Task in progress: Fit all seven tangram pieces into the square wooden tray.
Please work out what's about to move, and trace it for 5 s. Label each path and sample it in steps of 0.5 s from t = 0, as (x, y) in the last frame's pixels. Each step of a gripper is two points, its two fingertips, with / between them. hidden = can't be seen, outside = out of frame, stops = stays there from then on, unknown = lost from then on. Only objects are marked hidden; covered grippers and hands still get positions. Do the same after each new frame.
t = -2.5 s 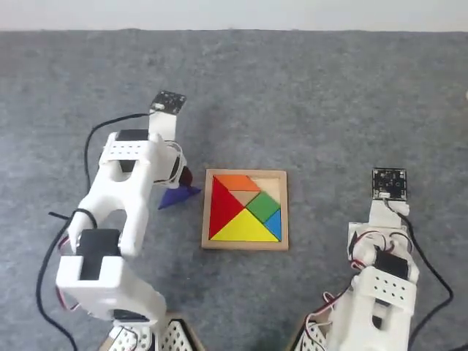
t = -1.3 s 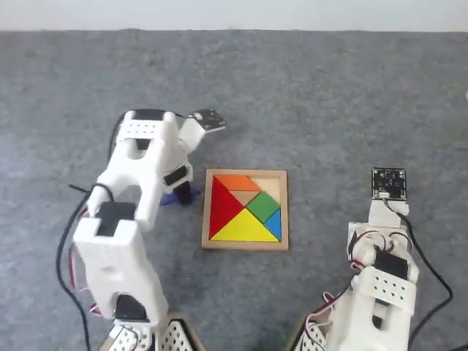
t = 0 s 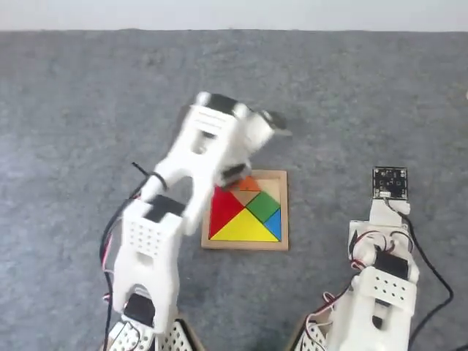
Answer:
left gripper: (233, 186)/(225, 170) (239, 199)/(233, 181) (245, 212)/(240, 192) (251, 225)/(247, 203) (261, 231)/(258, 207) (270, 216)/(260, 199) (222, 158)/(205, 154) (160, 183)/(143, 181) (140, 181)/(122, 183) stops
right gripper: (369, 232)/(375, 233) (375, 233)/(381, 234) (381, 234)/(388, 235) (388, 235)/(394, 237) (388, 235)/(394, 237) (388, 235)/(394, 237) (383, 231)/(390, 233) (325, 200)/(332, 197) (291, 214)/(296, 211) (293, 224)/(298, 220) (291, 218)/(297, 214)

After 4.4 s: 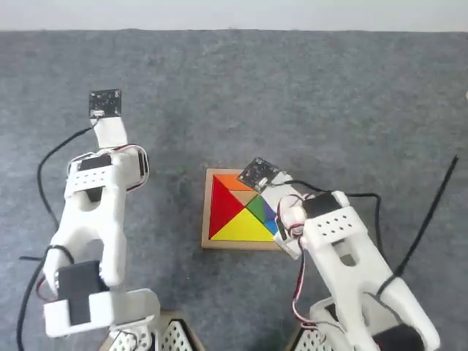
purple triangle tangram piece: (276, 209) (276, 209) (271, 204) (267, 202) (265, 202) (264, 201) hidden hidden hidden (274, 186) (271, 186)
right gripper: (293, 224)/(298, 221) (292, 221)/(298, 217) (287, 206)/(292, 203) (279, 192)/(284, 188) (268, 181)/(273, 178) (250, 188)/(256, 184) (244, 199)/(250, 195) (249, 205)/(254, 201) (261, 199)/(266, 195) (273, 199)/(278, 196) (274, 199)/(279, 195)

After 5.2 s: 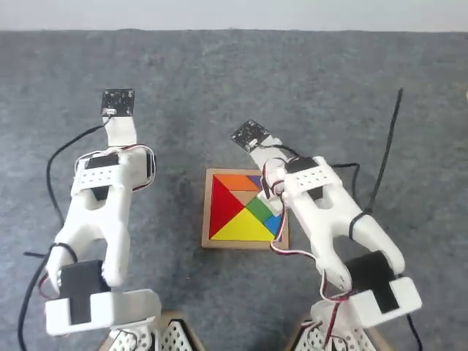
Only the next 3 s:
left gripper: (147, 180)/(129, 181) (145, 180)/(128, 181) (153, 168)/(126, 170) (156, 176)/(127, 178) (159, 194)/(131, 195) (165, 222)/(139, 219) (165, 222)/(139, 219)
right gripper: (272, 196)/(277, 192) (292, 200)/(298, 197) (322, 217)/(329, 215) (339, 229)/(346, 227) (347, 235)/(353, 233) stops

